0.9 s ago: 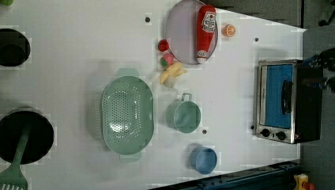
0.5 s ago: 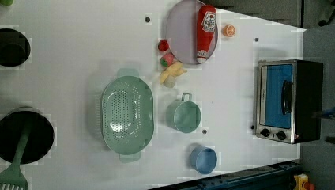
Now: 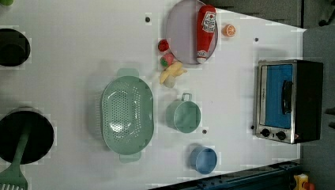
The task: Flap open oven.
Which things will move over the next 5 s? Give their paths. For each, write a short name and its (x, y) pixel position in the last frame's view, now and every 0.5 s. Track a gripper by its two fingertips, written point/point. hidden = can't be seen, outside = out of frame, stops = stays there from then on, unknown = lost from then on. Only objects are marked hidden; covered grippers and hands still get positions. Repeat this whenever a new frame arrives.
blue oven door with black handle: (278, 97) (278, 97) (278, 97) (278, 97) (278, 97) (278, 97) (278, 97) (277, 97) (273, 96) (264, 96) (255, 96)
robot gripper: (325, 111)/(329, 125) (307, 117)/(309, 122) (310, 107)/(313, 111) (299, 104)/(300, 107) (299, 101)/(299, 104) (289, 100)/(289, 103) (287, 97)/(287, 99) (282, 96)/(282, 99) (273, 95)/(273, 98) (258, 95)/(258, 98) (242, 95)/(242, 98)

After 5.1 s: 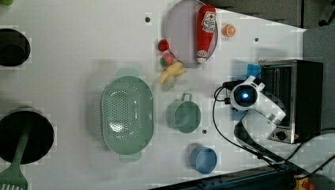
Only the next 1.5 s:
robot gripper: (238, 94)/(238, 98) (241, 90)/(242, 94) (249, 84)/(252, 88) (303, 86)/(305, 91)

